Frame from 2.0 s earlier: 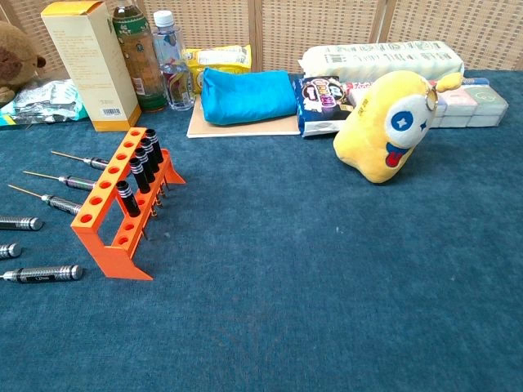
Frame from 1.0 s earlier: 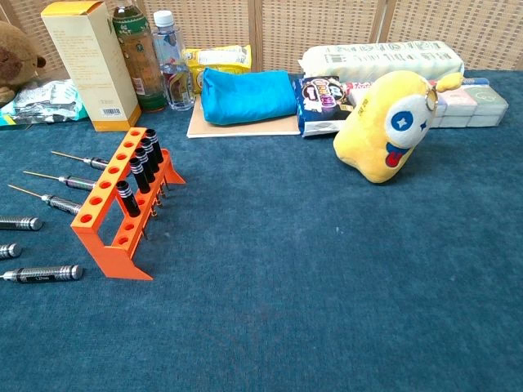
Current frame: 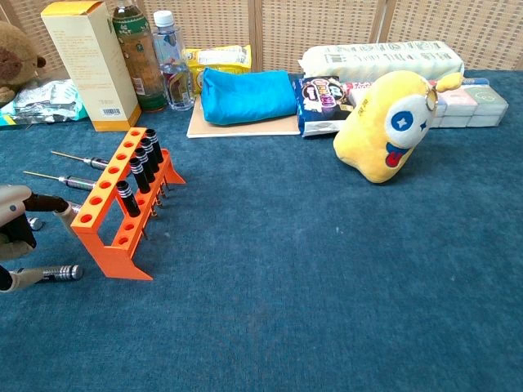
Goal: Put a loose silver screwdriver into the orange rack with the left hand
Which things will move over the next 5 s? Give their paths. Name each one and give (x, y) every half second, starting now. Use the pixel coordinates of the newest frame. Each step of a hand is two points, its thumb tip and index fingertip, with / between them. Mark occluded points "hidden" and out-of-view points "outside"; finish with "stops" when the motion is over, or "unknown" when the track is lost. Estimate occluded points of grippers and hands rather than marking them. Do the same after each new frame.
silver screwdriver with dark textured grip: (41, 274) (41, 274) (41, 274) (41, 274) (41, 274) (41, 274) (40, 269) (16, 236) (31, 189) (23, 166) (23, 171)
left robot hand: (40, 274)/(77, 234) (46, 284)/(80, 244) (47, 285)/(80, 249) (49, 286)/(77, 256) (51, 287)/(78, 260) (53, 284)/(75, 265) (51, 281)/(74, 264) (16, 245)/(40, 229) (0, 176)/(16, 158) outside outside

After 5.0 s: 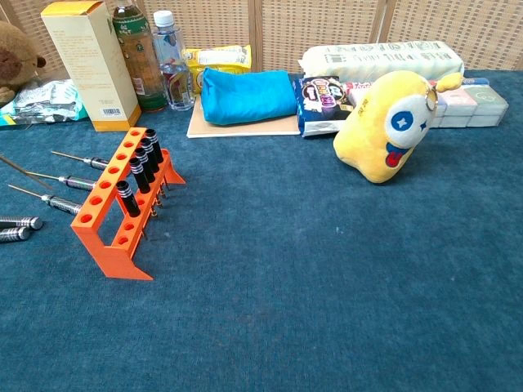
silver screwdriver with dark textured grip: (23, 171) (25, 192) (31, 188) (33, 180) (20, 167) (18, 164) (20, 162) (24, 162) (29, 162) (38, 153) (50, 164)
left robot hand: outside outside outside outside outside outside outside outside outside (5, 131)/(30, 114) (17, 140)/(49, 126)

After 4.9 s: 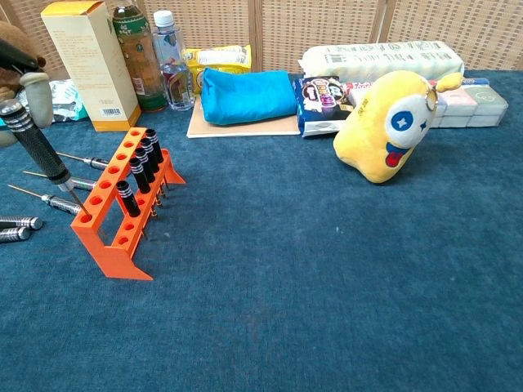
silver screwdriver with dark textured grip: (45, 157) (71, 194) (70, 196) (69, 197) (69, 197) (69, 197) (69, 197) (69, 197) (69, 198) (71, 198) (76, 202)
left robot hand: (16, 137)/(44, 124) (25, 152)/(70, 132) (9, 139)/(64, 104) (2, 152)/(62, 114) (4, 179)/(68, 144) (13, 194)/(82, 160) (21, 192)/(88, 158) (0, 180)/(63, 144) (0, 194)/(65, 160) (0, 191)/(55, 156) (0, 194)/(56, 161)

